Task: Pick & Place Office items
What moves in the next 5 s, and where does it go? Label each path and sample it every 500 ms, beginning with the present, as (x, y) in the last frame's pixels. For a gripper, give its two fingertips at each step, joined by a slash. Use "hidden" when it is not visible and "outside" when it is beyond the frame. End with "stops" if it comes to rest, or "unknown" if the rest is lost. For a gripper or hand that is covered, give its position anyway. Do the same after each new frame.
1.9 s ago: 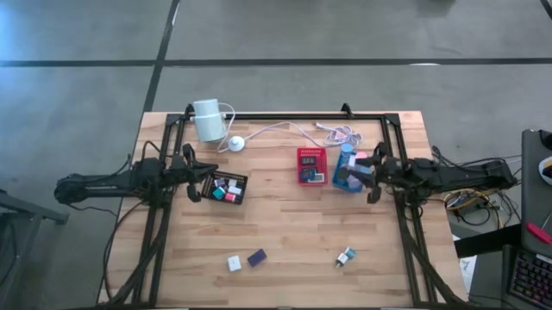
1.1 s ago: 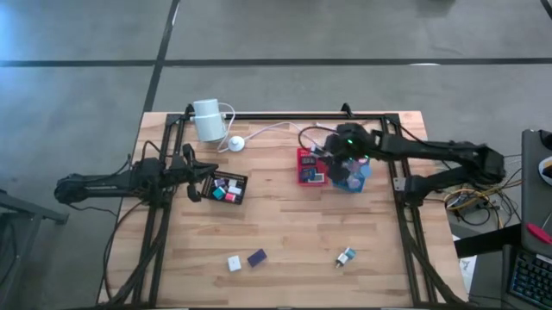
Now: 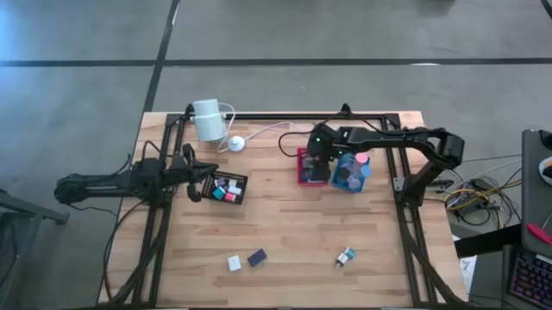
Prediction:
robot's left gripper: (218, 166)/(218, 166) (218, 166)/(218, 166) (218, 166)/(218, 166) (219, 166)/(219, 167) (220, 168)/(220, 168) (223, 174)/(223, 174) (220, 172)/(220, 172) (232, 211)/(232, 212) (237, 239)/(241, 250) (232, 252)/(237, 273) (233, 252)/(237, 273)
robot's right gripper: (311, 165)/(313, 157) (311, 161)/(311, 151) (351, 158)/(350, 157) (365, 166)/(365, 166) (361, 171)/(361, 171) (356, 177)/(356, 177) stops

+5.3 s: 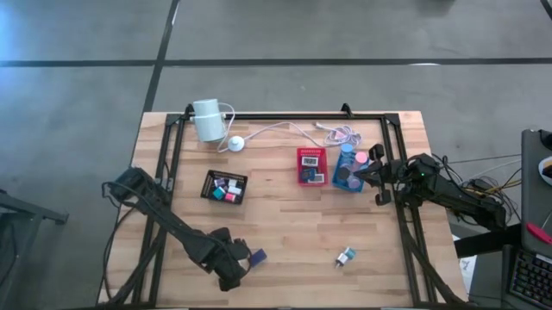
large white charger: hidden hidden hidden (240, 249) (227, 212) (219, 188) (219, 185) (215, 176) (215, 174) (216, 180) hidden
robot's left gripper: (232, 251)/(236, 271) (233, 252)/(237, 272) (235, 258)/(236, 269) (240, 251)/(241, 263) (230, 212)/(228, 225) (216, 180)/(216, 191) (217, 183)/(217, 194) (214, 173)/(216, 182) (210, 167)/(216, 175) (215, 179)/(222, 187) (219, 180)/(227, 188)

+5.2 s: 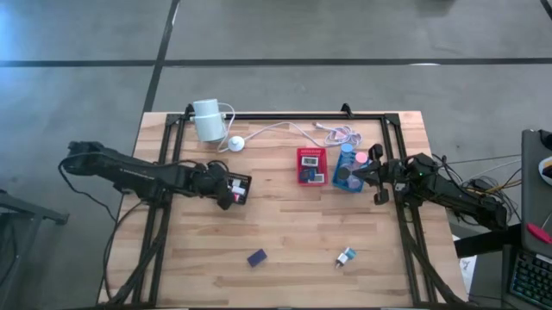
robot's left gripper: (221, 180)/(231, 190) (221, 180)/(231, 190) (222, 178)/(233, 188) (223, 175)/(233, 186) (223, 175)/(233, 186) (222, 172)/(232, 184) (221, 163)/(231, 178) (217, 170)/(223, 179) (225, 189)/(225, 189) (209, 186)/(209, 187) (212, 193)/(212, 193)

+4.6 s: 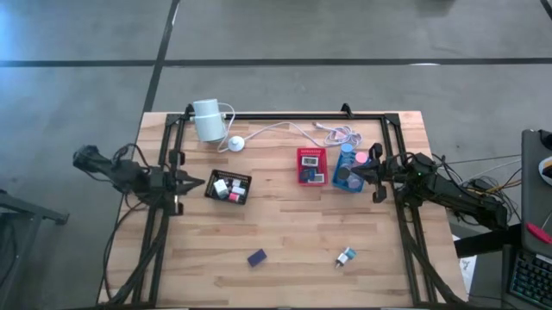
robot's left gripper: (205, 182)/(205, 182) (212, 192)/(212, 193) (208, 207)/(208, 207) (213, 197)/(213, 197) (216, 188)/(216, 188) (213, 185)/(213, 185) stops
robot's right gripper: (351, 170)/(351, 170) (351, 170)/(351, 170) (353, 168)/(353, 168) (358, 168)/(358, 168) (357, 194)/(357, 194) (359, 242)/(359, 241) (358, 255)/(356, 245) (356, 255)/(351, 239) (351, 249)/(346, 233) (350, 261)/(341, 246) (352, 262)/(343, 249)

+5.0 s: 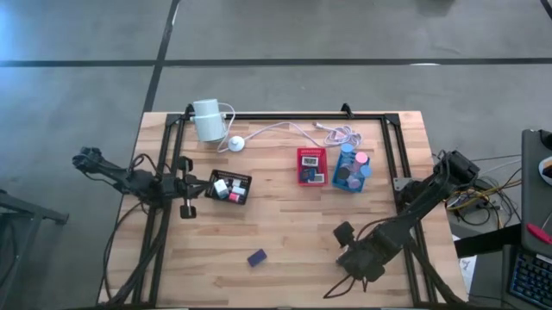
teal charger: hidden hidden hidden hidden hidden hidden (356, 203) (357, 196) (349, 194) (309, 191) (254, 186)
robot's right gripper: (352, 262)/(342, 249) (352, 260)/(343, 250) (355, 260)/(346, 249) (355, 258)/(350, 251) (358, 254)/(353, 246) (345, 240)/(341, 230) (357, 207)/(355, 198) (359, 202)/(357, 193) (352, 201)/(351, 192) (315, 205)/(315, 196) (251, 191)/(251, 183)

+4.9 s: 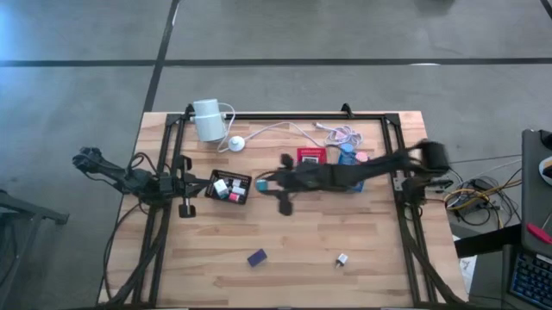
teal charger: (261, 185) (235, 189) (235, 192) stops
robot's left gripper: (211, 182)/(211, 182) (211, 182)/(211, 182) (210, 182)/(211, 183) (210, 181)/(210, 182) (210, 182)/(210, 182) (210, 182)/(210, 182) (210, 179)/(210, 180) (212, 177)/(212, 178) (221, 175)/(221, 175) (248, 215)/(248, 216) (254, 246)/(258, 257)
robot's right gripper: (264, 191)/(265, 182) (234, 193)/(235, 185) (233, 194)/(233, 186) (235, 193)/(236, 182) (252, 181)/(251, 171) (332, 182)/(331, 179) (351, 186)/(351, 186) (353, 194)/(353, 194) (352, 190)/(352, 190) (350, 180)/(350, 180) (349, 180)/(349, 180)

